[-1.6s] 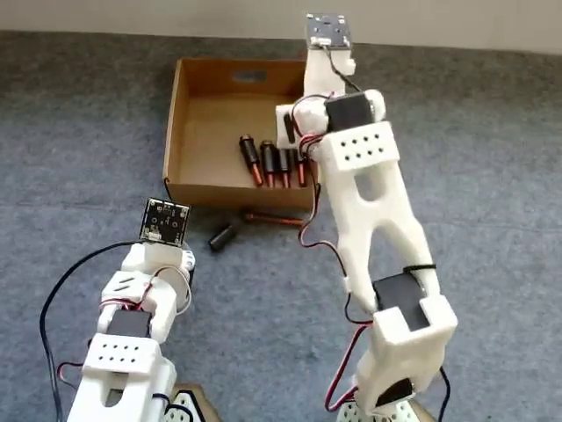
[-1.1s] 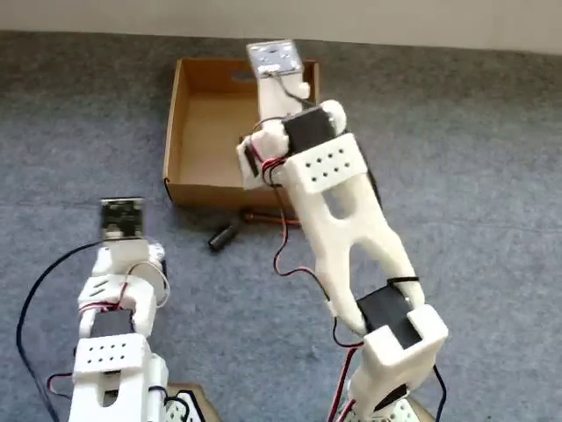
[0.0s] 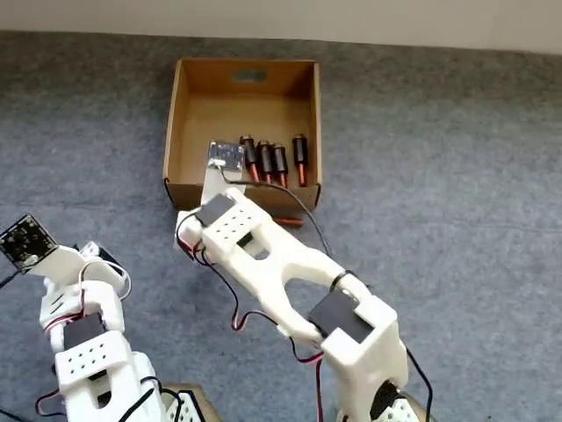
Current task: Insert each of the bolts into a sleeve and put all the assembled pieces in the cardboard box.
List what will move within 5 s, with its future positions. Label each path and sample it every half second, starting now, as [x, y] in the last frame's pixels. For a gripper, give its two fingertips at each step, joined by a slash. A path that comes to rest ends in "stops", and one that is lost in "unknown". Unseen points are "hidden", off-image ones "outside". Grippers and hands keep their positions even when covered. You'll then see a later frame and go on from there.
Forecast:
black sleeve: hidden hidden hidden hidden [348, 276] [349, 279] [364, 252] [364, 242] [363, 250] stops
left gripper: [77, 248]/[84, 245] [77, 248]/[84, 245] [77, 248]/[84, 245] [77, 248]/[84, 245] [77, 247]/[84, 244] [78, 247]/[85, 244] [92, 242]/[99, 240] [158, 229]/[167, 230] [213, 228]/[230, 226] [242, 234]/[266, 223] [251, 235]/[276, 224]
right gripper: [211, 236]/[235, 242] [219, 244]/[240, 247] [228, 251]/[245, 253] [269, 262]/[285, 261] [341, 277]/[356, 274] [342, 280]/[357, 276] [357, 252]/[372, 249] [356, 238]/[372, 237] [355, 245]/[371, 245] stops

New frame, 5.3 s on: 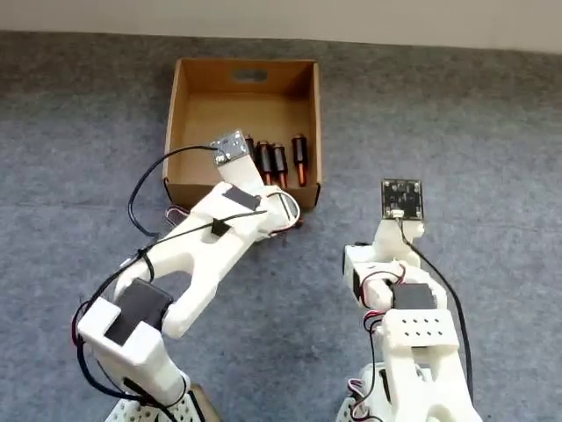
copper-coloured bolt: [272, 219] [272, 219] hidden [264, 224] [264, 224] [264, 219] [263, 224] [265, 224] [267, 224] [262, 237] [256, 254]
left gripper: [256, 228]/[279, 216] [255, 229]/[278, 216] [251, 241]/[277, 228] [235, 244]/[263, 228] [233, 242]/[263, 224] [232, 232]/[263, 214] [241, 231]/[268, 217] [244, 232]/[270, 218] [246, 234]/[273, 220] [241, 244]/[271, 235] [234, 256]/[267, 253]

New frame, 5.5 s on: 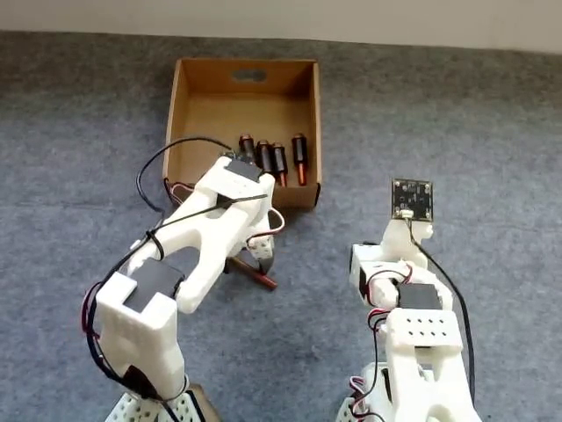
black sleeve: [370, 251] [370, 251] [370, 251] [370, 251] [370, 251] [370, 251] [370, 251] [370, 251] [361, 240] [339, 212] [323, 192]
copper-coloured bolt: [250, 271] [250, 271] [254, 265] [250, 270] [250, 270] [250, 269] [251, 270] [252, 271] [246, 245] [231, 177] [237, 123]
left gripper: [227, 269]/[264, 272] [231, 273]/[265, 273] [249, 272]/[263, 273] [242, 266]/[258, 273] [241, 260]/[262, 266] [239, 253]/[265, 258] [242, 252]/[265, 256] [247, 252]/[264, 256] [242, 227]/[257, 229] [223, 163]/[242, 162] [226, 113]/[249, 110]
right gripper: [362, 246]/[378, 247] [362, 246]/[378, 247] [362, 246]/[378, 247] [362, 246]/[378, 247] [362, 246]/[378, 247] [362, 246]/[378, 247] [362, 246]/[378, 247] [362, 246]/[378, 247] [352, 235]/[369, 235] [328, 208]/[349, 206] [310, 188]/[333, 184]

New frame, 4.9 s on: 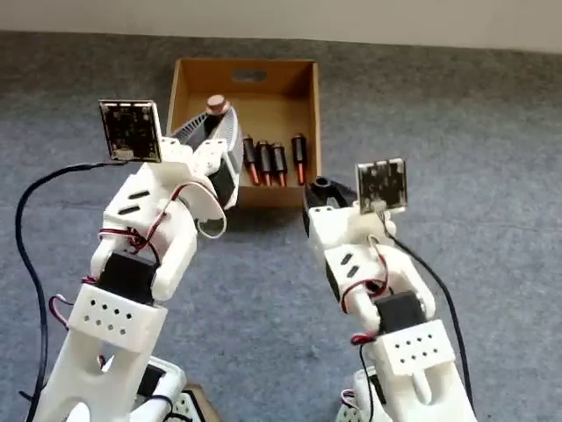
black sleeve: [321, 190] [326, 195] [327, 194] hidden [328, 199] [325, 200] stops
copper-coloured bolt: [220, 122] [287, 127] [318, 138] [326, 151] [320, 162] [322, 180] [323, 188] [323, 191] [322, 194] [320, 198] [321, 207]
left gripper: [208, 112]/[230, 109] [277, 116]/[301, 116] [309, 126]/[332, 128] [317, 139]/[339, 142] [311, 149]/[333, 154] [313, 165]/[334, 171] [313, 172]/[334, 180] [310, 176]/[333, 184] [307, 179]/[332, 188] [297, 180]/[334, 193] [298, 190]/[335, 205]
right gripper: [309, 186]/[332, 183] [313, 190]/[337, 187] [315, 193]/[339, 189] [316, 196]/[340, 193] [314, 197]/[337, 194] [313, 200]/[335, 197] stops

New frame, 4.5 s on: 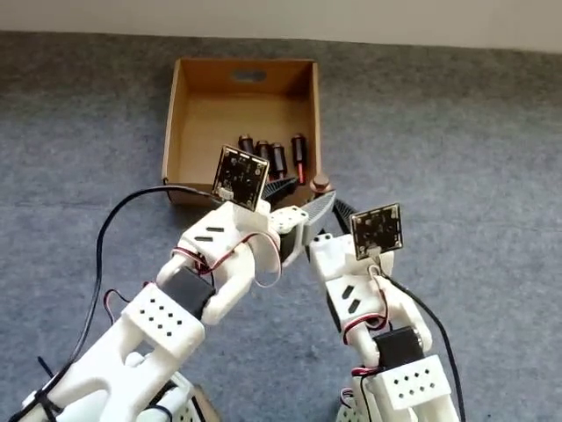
black sleeve: [321, 201] [321, 202] [321, 207] [322, 165] [317, 132] [283, 134] [249, 136] [228, 138] [226, 142] [228, 147] [237, 148]
copper-coloured bolt: [320, 198] [321, 207] [321, 211] [322, 169] [317, 137] [283, 140] [249, 142] [228, 145] [227, 149] [229, 154] [239, 155]
left gripper: [297, 180]/[334, 193] [298, 190]/[335, 205] [192, 193]/[200, 193] [189, 216]/[196, 216] [181, 234]/[188, 234] [153, 231]/[160, 231] [125, 228]/[132, 228] [108, 226]/[115, 226] stops
right gripper: [309, 201]/[333, 198] [310, 201]/[335, 197] [308, 205]/[334, 200] [309, 161]/[337, 157] [303, 127]/[333, 123] [271, 132]/[296, 129] [239, 137]/[259, 135] [220, 142]/[237, 139] [218, 147]/[235, 144] [220, 151]/[238, 148] [228, 153]/[249, 150]

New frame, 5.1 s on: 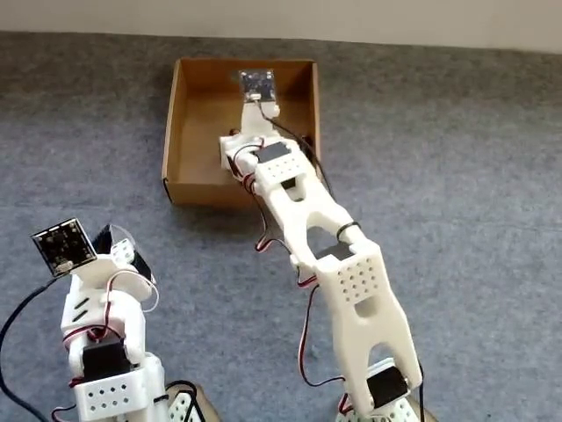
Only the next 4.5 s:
left gripper: [108, 226]/[115, 226] [108, 226]/[115, 226] [109, 226]/[116, 226] [132, 226]/[138, 227] [159, 240]/[165, 240] [153, 282]/[160, 282] [153, 298]/[160, 298] stops
right gripper: [230, 153]/[251, 150] [232, 147]/[253, 144] [273, 122]/[297, 119] [306, 143]/[329, 138] [319, 206]/[330, 203] [322, 254]/[329, 252] [339, 282]/[346, 280] [341, 299]/[348, 297] [351, 295]/[358, 295] [351, 295]/[358, 295]

